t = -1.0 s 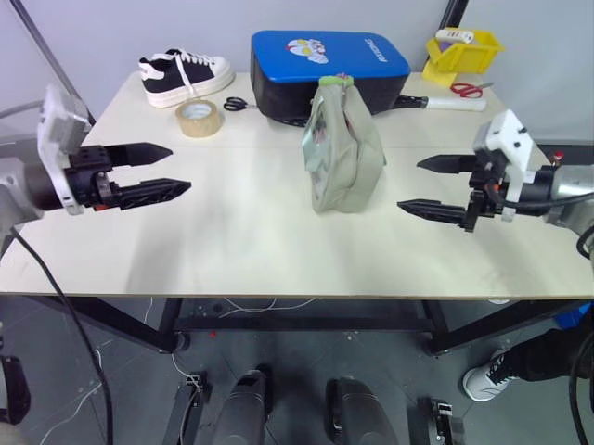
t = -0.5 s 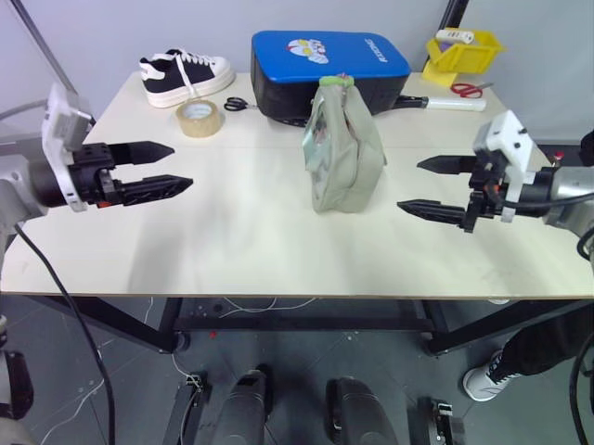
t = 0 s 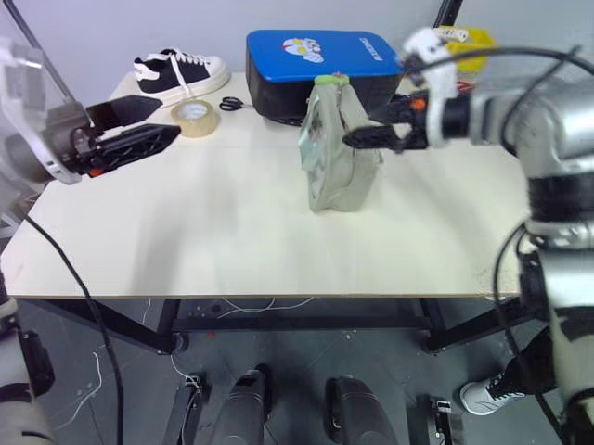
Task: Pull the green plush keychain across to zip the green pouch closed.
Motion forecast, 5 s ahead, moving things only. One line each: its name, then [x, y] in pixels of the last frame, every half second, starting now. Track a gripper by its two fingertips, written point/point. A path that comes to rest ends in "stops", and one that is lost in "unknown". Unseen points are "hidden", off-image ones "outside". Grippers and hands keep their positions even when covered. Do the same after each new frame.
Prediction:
green zippered pouch: [340, 147] [340, 147] [318, 170] [296, 193] [292, 204] [302, 209] stops
green plush keychain: [331, 81] [329, 81] [281, 118] [233, 156] [216, 173] [222, 175] [224, 175] [225, 168] [226, 168] [220, 149] [291, 166]
left gripper: [162, 102]/[181, 129] [170, 116]/[188, 143] [174, 121]/[193, 148] [178, 125]/[197, 154] [180, 132]/[199, 161] [183, 144]/[201, 172] [206, 165]/[220, 190] [198, 152]/[213, 169] [219, 160]/[226, 166] [213, 141]/[220, 145] [271, 140]/[284, 159]
right gripper: [367, 116]/[342, 139] [320, 127]/[309, 144] [320, 147]/[310, 164] [320, 166]/[311, 184] [333, 178]/[327, 199] [362, 188]/[362, 215] [365, 189]/[358, 201] [363, 190]/[356, 202] stops

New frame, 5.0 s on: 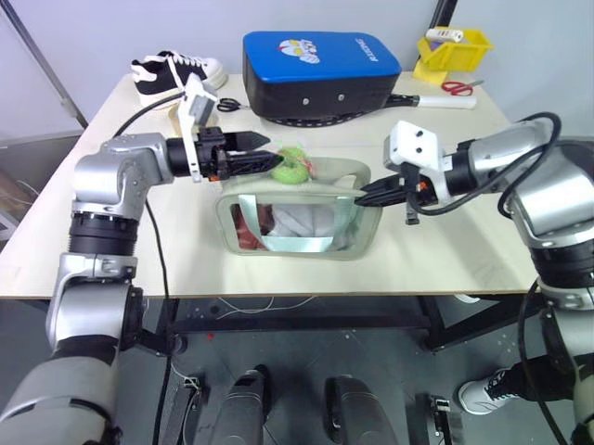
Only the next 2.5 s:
green zippered pouch: [299, 209] [300, 209] [302, 208] [307, 209] [307, 206] [316, 217]
green plush keychain: [291, 166] [295, 164] [297, 163] [303, 166] [352, 145] [430, 222]
left gripper: [271, 140]/[284, 159] [234, 178]/[248, 201] [238, 194]/[242, 199] [243, 195]/[248, 199] [243, 195]/[248, 199] [246, 197]/[251, 203]
right gripper: [359, 190]/[354, 202] [359, 190]/[354, 202] [355, 184]/[352, 214] [299, 147]/[290, 186] [349, 137]/[345, 148] [425, 216]/[422, 224]

